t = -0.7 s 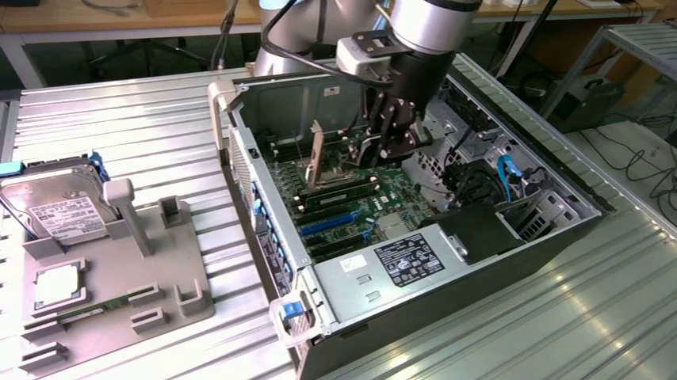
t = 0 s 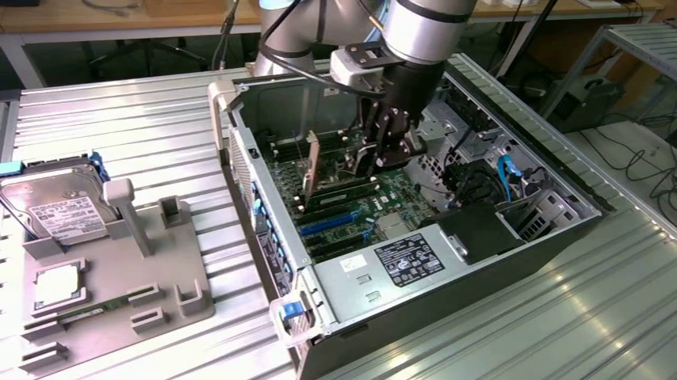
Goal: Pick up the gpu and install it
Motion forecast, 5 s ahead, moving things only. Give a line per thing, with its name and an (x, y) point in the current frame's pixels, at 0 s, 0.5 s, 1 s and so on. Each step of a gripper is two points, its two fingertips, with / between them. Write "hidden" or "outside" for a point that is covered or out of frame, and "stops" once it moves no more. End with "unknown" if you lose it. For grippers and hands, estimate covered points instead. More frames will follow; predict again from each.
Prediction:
graphics card with metal bracket: (367, 163) (358, 170) (353, 177) (352, 182) (350, 187) (345, 190) (340, 194) (336, 199) (334, 203) (332, 205) (330, 207)
gripper: (367, 162)/(374, 172) (357, 169)/(363, 179) (354, 175)/(360, 184) (353, 179)/(359, 188) (351, 183)/(356, 193) (347, 187)/(352, 196) (344, 191)/(350, 200) (341, 195)/(347, 204) (339, 200)/(345, 209) (336, 202)/(342, 211) (335, 205)/(340, 215)

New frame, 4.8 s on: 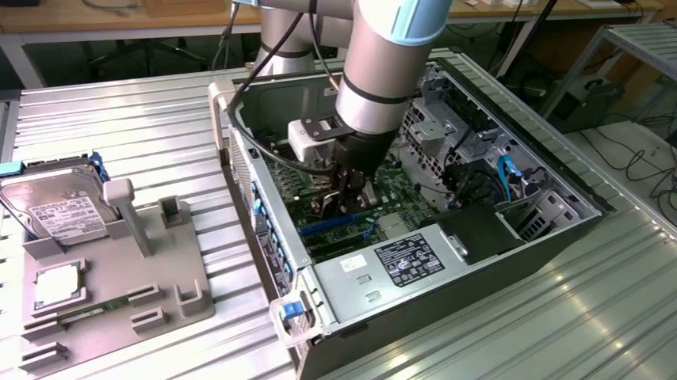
gripper: (335, 204)/(340, 213) (334, 208)/(339, 217) (334, 207)/(339, 217) (334, 207)/(339, 217) (334, 209)/(339, 218) (332, 212)/(338, 221) (332, 214)/(337, 223) (331, 217)/(336, 226) (331, 217)/(336, 226) (333, 202)/(340, 215) (337, 186)/(345, 199)

